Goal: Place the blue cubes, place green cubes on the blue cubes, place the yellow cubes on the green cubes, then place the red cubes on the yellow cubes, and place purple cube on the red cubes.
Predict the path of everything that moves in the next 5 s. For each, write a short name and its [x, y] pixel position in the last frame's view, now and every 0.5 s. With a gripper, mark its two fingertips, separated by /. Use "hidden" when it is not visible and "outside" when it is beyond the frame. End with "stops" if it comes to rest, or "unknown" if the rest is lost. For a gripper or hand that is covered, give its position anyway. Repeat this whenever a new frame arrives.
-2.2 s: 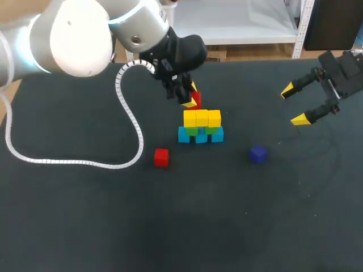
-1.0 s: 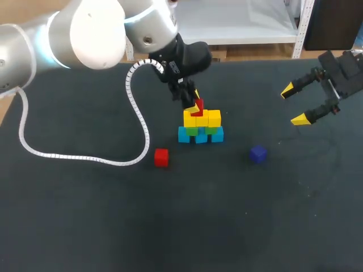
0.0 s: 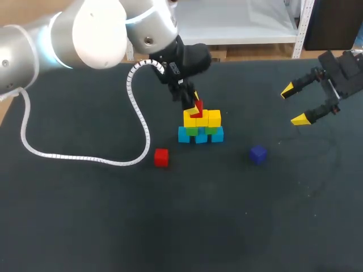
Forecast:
robot's left gripper: [195, 104]/[195, 112] [196, 104]/[195, 112] [196, 104]/[196, 112] [196, 103]/[196, 112] [196, 103]/[196, 112] [196, 102]/[195, 113] [195, 101]/[195, 112] [194, 100]/[194, 111] [193, 92]/[192, 112] [165, 112]/[163, 137] [157, 135]/[155, 164]

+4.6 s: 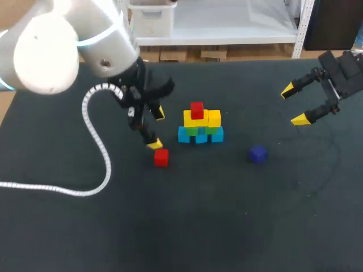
red cube: [161, 158] [161, 158] [161, 158] [162, 158] [169, 162] [193, 173] [221, 177] [231, 181] stops
robot's left gripper: [161, 119]/[159, 145] [157, 138]/[155, 167] [159, 142]/[156, 171] [162, 149]/[159, 163] [167, 153]/[166, 162] [192, 164]/[191, 175] [223, 167]/[220, 178] [235, 172]/[231, 182] [232, 170]/[227, 185] [215, 153]/[207, 184] [148, 152]/[142, 185]

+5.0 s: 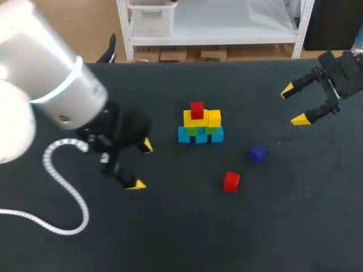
robot's left gripper: [148, 152]/[142, 185] [125, 149]/[114, 183] [119, 143]/[109, 177] stops
robot's right gripper: [292, 121]/[283, 97] [292, 121]/[283, 97] [292, 121]/[283, 97] [295, 126]/[280, 100] [284, 142]/[256, 117] [269, 158]/[233, 142] [256, 166]/[220, 155] [254, 173]/[218, 161] [254, 180]/[219, 169] [245, 182]/[223, 175] [240, 182]/[222, 177]

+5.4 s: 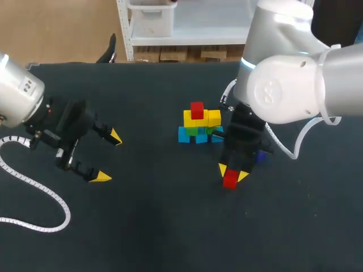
red cube: [231, 179] [231, 153] [230, 139] [233, 137] [229, 122] [224, 117] [219, 113] [215, 109] [212, 108] [210, 109] [209, 109]
robot's right gripper: [236, 179]/[224, 175] [235, 153]/[225, 145] [234, 141]/[229, 132] [238, 139]/[233, 130] [233, 125]/[229, 116] [230, 117]/[228, 108] [222, 117]/[221, 107] [217, 113]/[217, 103] [214, 111]/[214, 101] [212, 112]/[212, 102] [211, 113]/[211, 103]

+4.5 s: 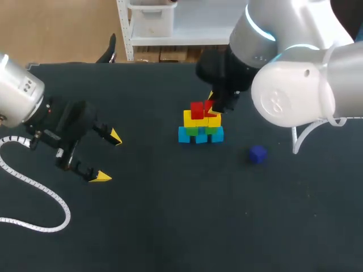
robot's right gripper: [212, 112]/[212, 102] [211, 113]/[211, 103] [211, 113]/[211, 103] [211, 113]/[211, 103] [210, 113]/[210, 103] [210, 115]/[210, 102] [220, 114]/[218, 86] [256, 127]/[240, 99] [268, 158]/[245, 133] [274, 157]/[249, 134] [271, 159]/[247, 137]

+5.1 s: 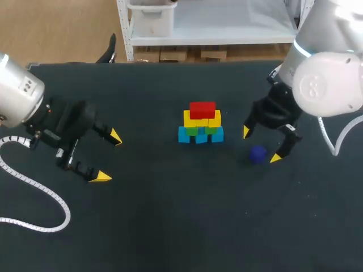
purple cube: [258, 154] [257, 152] [255, 137] [251, 110] [232, 94] [214, 90] [206, 96] [205, 97] [204, 99] stops
robot's right gripper: [271, 160]/[246, 138] [263, 155]/[253, 146] [260, 139]/[254, 130] [256, 111]/[255, 101] [237, 98]/[238, 88] [217, 93]/[217, 83] [210, 101]/[211, 91] [207, 103]/[208, 94] stops

